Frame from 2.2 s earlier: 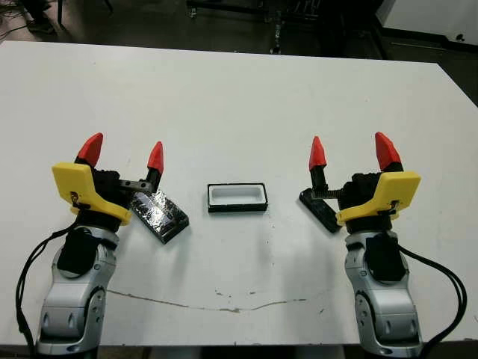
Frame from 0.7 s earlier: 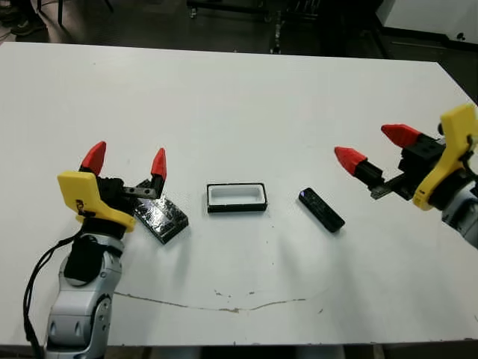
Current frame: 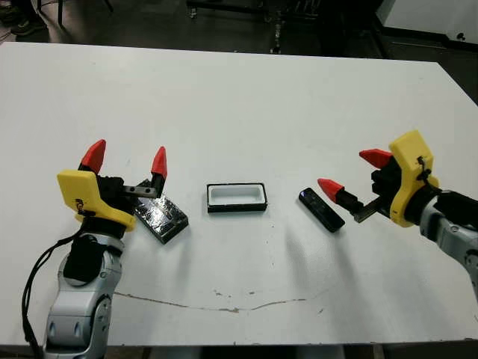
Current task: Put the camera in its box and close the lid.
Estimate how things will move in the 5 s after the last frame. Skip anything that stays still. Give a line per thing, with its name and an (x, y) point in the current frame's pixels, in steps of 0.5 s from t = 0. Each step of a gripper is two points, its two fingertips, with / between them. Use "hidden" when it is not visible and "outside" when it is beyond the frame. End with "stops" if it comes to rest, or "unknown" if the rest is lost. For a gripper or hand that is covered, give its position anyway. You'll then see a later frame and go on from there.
small black camera: (322, 210) (322, 210) (322, 210) (322, 210) (322, 210) (322, 210) (322, 210) (321, 210) (320, 210) (315, 197) (303, 161)
right gripper: (317, 179)/(359, 153) (313, 194)/(352, 167) (309, 209)/(344, 181) (307, 219)/(341, 192) (307, 226)/(341, 200) (307, 230)/(341, 204) (309, 231)/(338, 207) (313, 227)/(336, 211) (317, 224)/(333, 215) (314, 211)/(328, 201) (306, 176)/(317, 162)

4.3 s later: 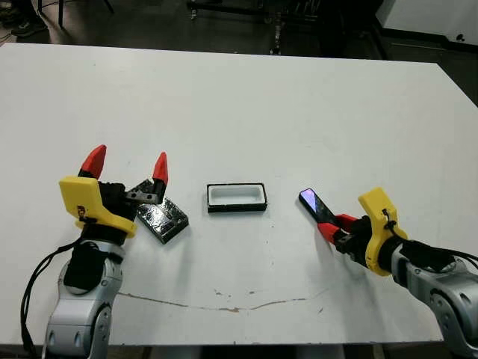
small black camera: (320, 211) (308, 175) (296, 140) (273, 139) (246, 163) (238, 173) (239, 177) (243, 179) (247, 180) (248, 183) (247, 187)
left gripper: (105, 145)/(164, 152) (104, 147)/(163, 154) (103, 148)/(162, 156) (102, 148)/(162, 156) (102, 148)/(161, 155) (101, 149)/(161, 155) (101, 150)/(161, 156) (101, 152)/(161, 157) stops
right gripper: (317, 224)/(333, 216) (309, 190)/(321, 178) (301, 155)/(309, 139) (283, 151)/(286, 132) (261, 172)/(258, 153) (254, 180)/(249, 161) (254, 183)/(249, 165) (258, 184)/(252, 166) (262, 186)/(256, 167) (263, 188)/(257, 170) (262, 192)/(256, 174)

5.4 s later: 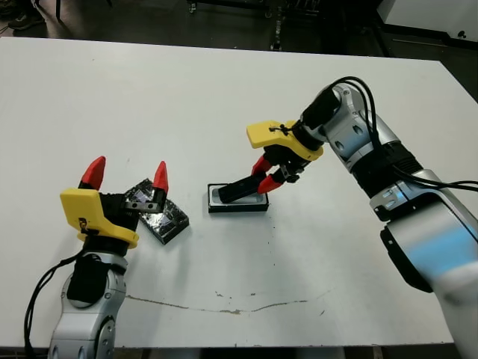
small black camera: (243, 188) (236, 189) (236, 191) (237, 193) (237, 195) (221, 218) (208, 237) stops
left gripper: (104, 156)/(164, 161) (104, 157)/(164, 162) (103, 158)/(163, 162) (103, 158)/(163, 162) (102, 159)/(162, 162) (102, 159)/(162, 162) (102, 158)/(162, 161) (101, 158)/(161, 160) (99, 157)/(159, 160) (96, 157)/(157, 160) (93, 156)/(155, 158)
right gripper: (258, 192)/(251, 174) (250, 194)/(244, 177) (251, 197)/(245, 179) (252, 200)/(246, 181) (253, 203)/(246, 183) (253, 214)/(237, 183) (250, 216)/(229, 175) (242, 186)/(234, 139) (243, 191)/(235, 142) (239, 217)/(221, 168) (230, 238)/(206, 190)

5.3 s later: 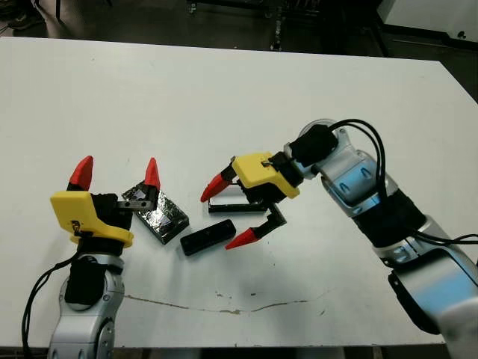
small black camera: (208, 237) (208, 237) (208, 237) (208, 237) (208, 237) (207, 236) (209, 219) (222, 182) (241, 168) (260, 154) (261, 159)
right gripper: (226, 248)/(201, 201) (218, 248)/(200, 214) (221, 256)/(197, 212) (220, 253)/(200, 217) (221, 250)/(206, 222) (219, 244)/(210, 225) (221, 227)/(214, 208) (235, 191)/(229, 172) (252, 177)/(247, 158) (269, 163)/(264, 145) (271, 166)/(266, 149)

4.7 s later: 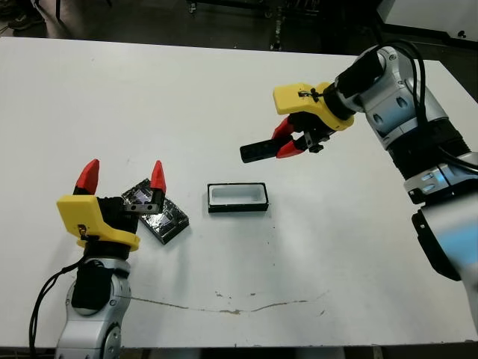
small black camera: (267, 149) (257, 165) (256, 171) (249, 180) (247, 185) (247, 189) (245, 191) (239, 192) stops
right gripper: (276, 157)/(271, 139) (268, 173)/(263, 155) (267, 178)/(261, 161) (261, 187)/(255, 169) (259, 191)/(253, 173) (258, 194)/(252, 177) (255, 197)/(250, 180) (250, 198)/(243, 181) (244, 200)/(237, 182) (240, 207)/(230, 185) (240, 209)/(225, 177)

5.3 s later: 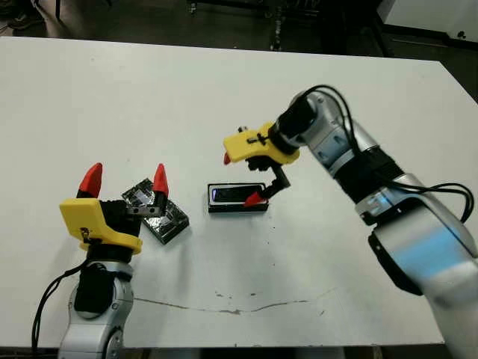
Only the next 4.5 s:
left gripper: (100, 162)/(161, 163) (99, 163)/(160, 164) (101, 164)/(161, 165) (101, 164)/(162, 165) (102, 164)/(163, 165) (102, 164)/(162, 165) (99, 139)/(157, 157) (94, 97)/(148, 144) (132, 97)/(139, 161) (166, 156)/(133, 205)
right gripper: (243, 206)/(225, 164) (243, 122)/(248, 68) (253, 124)/(270, 92) (253, 146)/(260, 135) (251, 168)/(253, 163) (251, 190)/(252, 185) (277, 174)/(279, 169) (321, 132)/(326, 127) (340, 121)/(346, 117) (341, 128)/(346, 124)

